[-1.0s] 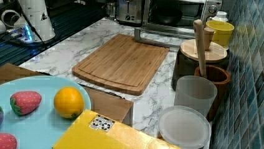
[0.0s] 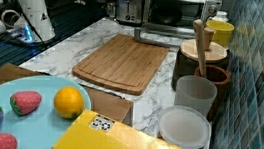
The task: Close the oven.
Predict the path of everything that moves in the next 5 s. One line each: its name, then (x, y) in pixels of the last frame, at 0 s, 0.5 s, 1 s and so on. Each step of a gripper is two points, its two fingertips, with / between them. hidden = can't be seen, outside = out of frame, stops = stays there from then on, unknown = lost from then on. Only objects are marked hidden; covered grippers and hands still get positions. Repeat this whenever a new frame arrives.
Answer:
robot gripper: outside outside outside outside (151, 21)/(171, 32) (153, 26)/(166, 35) (155, 32)/(161, 39) (156, 38)/(156, 43) (157, 39)/(155, 43) (157, 37)/(155, 42) (158, 31)/(157, 35)

